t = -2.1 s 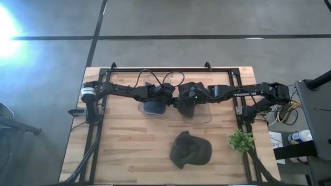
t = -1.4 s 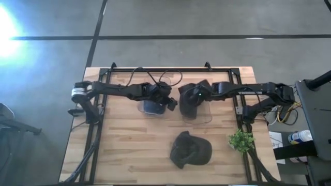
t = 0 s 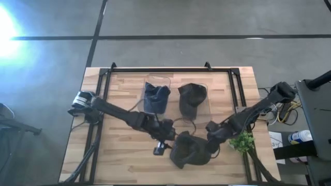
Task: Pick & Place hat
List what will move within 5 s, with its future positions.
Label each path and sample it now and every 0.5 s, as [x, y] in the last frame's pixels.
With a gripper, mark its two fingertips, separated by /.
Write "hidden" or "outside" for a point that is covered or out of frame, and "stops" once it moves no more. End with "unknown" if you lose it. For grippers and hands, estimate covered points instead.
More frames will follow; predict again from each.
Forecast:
dark gray cap: [190, 150] [190, 150] [184, 150] [177, 151] [177, 148] [172, 141] [179, 134] [176, 139] [174, 143] [172, 147] [172, 146]
robot's left gripper: [174, 141]/[172, 148] [177, 150]/[175, 157] [173, 151]/[172, 159] [174, 149]/[173, 156] [175, 148]/[175, 155] [159, 143]/[160, 151] [148, 111]/[151, 118] [170, 133]/[171, 140] [174, 141]/[175, 149] [170, 137]/[172, 145] [141, 122]/[145, 129]
robot's right gripper: [211, 146]/[215, 141] [207, 156]/[211, 151] [197, 160]/[200, 156] [187, 154]/[190, 150] [183, 154]/[185, 151] [186, 147]/[186, 147] [193, 138]/[193, 137] [186, 144]/[186, 144] [185, 147]/[185, 147] [186, 151]/[185, 151] [188, 150]/[188, 150]

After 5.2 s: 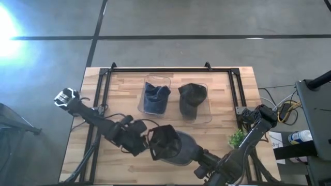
dark gray cap: [172, 145] [170, 145] [169, 144] [176, 139] [187, 119] [200, 100] [196, 102] stops
robot's left gripper: [143, 127]/[147, 134] [169, 140]/[171, 147] [175, 142]/[176, 149] [176, 118]/[177, 126] [154, 95]/[157, 104] [145, 103]/[147, 111] [152, 111]/[154, 118] [154, 109]/[156, 116] [166, 110]/[168, 117] [171, 112]/[173, 118] [173, 115]/[175, 121]
robot's right gripper: [188, 149]/[188, 149] [183, 146]/[183, 146] [181, 146]/[181, 145] [188, 157]/[188, 157] [195, 136]/[195, 136] [201, 112]/[201, 112] [196, 112]/[196, 112] [194, 122]/[197, 122] [190, 132]/[195, 131] [216, 127]/[221, 125] [212, 116]/[216, 117]

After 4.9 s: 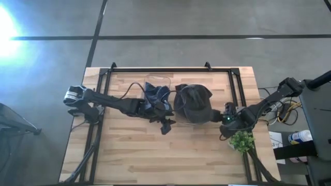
dark gray cap: [197, 104] [197, 102] [198, 100] [205, 100] [209, 100] [206, 96] [196, 92] [178, 89] [179, 94] [186, 92] [191, 84]
black cap: [187, 100] [185, 99] [184, 98] [184, 97] [184, 96] [179, 96] [175, 97] [175, 98] [176, 100] stops
clear plastic bin: [191, 104] [189, 102] [188, 101] [187, 100] [186, 100] [180, 99] [177, 99] stops
robot's left gripper: [174, 115]/[176, 121] [172, 117]/[174, 124] [175, 119]/[176, 126] [177, 119]/[178, 126] [174, 119]/[175, 126] [171, 119]/[172, 125] [158, 110]/[160, 117] [143, 107]/[145, 113] [140, 104]/[141, 112] [161, 104]/[162, 111] [173, 99]/[175, 105]
robot's right gripper: [212, 116]/[216, 117] [209, 114]/[213, 115] [202, 115]/[205, 116] [202, 108]/[205, 108] [206, 106]/[210, 107] [210, 107]/[211, 107] [209, 95]/[209, 95] [186, 93]/[186, 93] [191, 94]/[191, 94] [199, 96]/[199, 96] [210, 87]/[210, 87]

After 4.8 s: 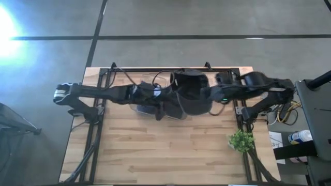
dark gray cap: [192, 91] [191, 72] [175, 82] [168, 84] [172, 81] [176, 77] [174, 80] [174, 78] [171, 81] [172, 90] [175, 98]
robot's left gripper: [171, 100]/[173, 107] [172, 100]/[173, 104] [163, 89]/[164, 92] [167, 91]/[169, 94] [161, 85]/[160, 92] [165, 82]/[165, 89] [170, 83]/[170, 88] [173, 85]/[173, 87] [170, 88]/[170, 88] [169, 86]/[169, 86] [174, 90]/[174, 90]
robot's right gripper: [206, 93]/[206, 93] [206, 81]/[206, 81] [191, 88]/[191, 88] [178, 90]/[178, 90] [187, 85]/[187, 85] [191, 81]/[191, 81] [191, 82]/[191, 82] [192, 78]/[192, 78] [195, 71]/[200, 70] [204, 73]/[211, 72] [202, 77]/[209, 76]

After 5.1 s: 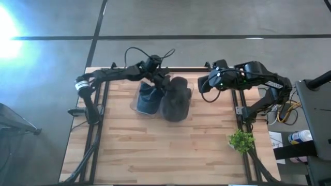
dark gray cap: [175, 100] [179, 103] [181, 107] [186, 110] [188, 111] stops
clear plastic bin: [177, 99] [179, 101] [182, 107] [187, 109] [190, 110] stops
robot's left gripper: [175, 90]/[176, 90] [179, 92]/[179, 92] [180, 98]/[181, 98] [180, 97]/[183, 96] [173, 87]/[174, 88] [155, 83]/[154, 86] [139, 90]/[138, 93] [133, 96]/[131, 100] [134, 115]/[134, 117] [129, 112]/[127, 114] [130, 115]/[128, 120]
robot's right gripper: [202, 80]/[208, 79] [195, 98]/[201, 96] [184, 97]/[190, 96] [187, 103]/[193, 103] [189, 104]/[194, 103] [193, 99]/[197, 96] [214, 97]/[217, 93] [212, 107]/[211, 102] [210, 107]/[210, 102] [206, 113]/[207, 108] [206, 113]/[207, 109]

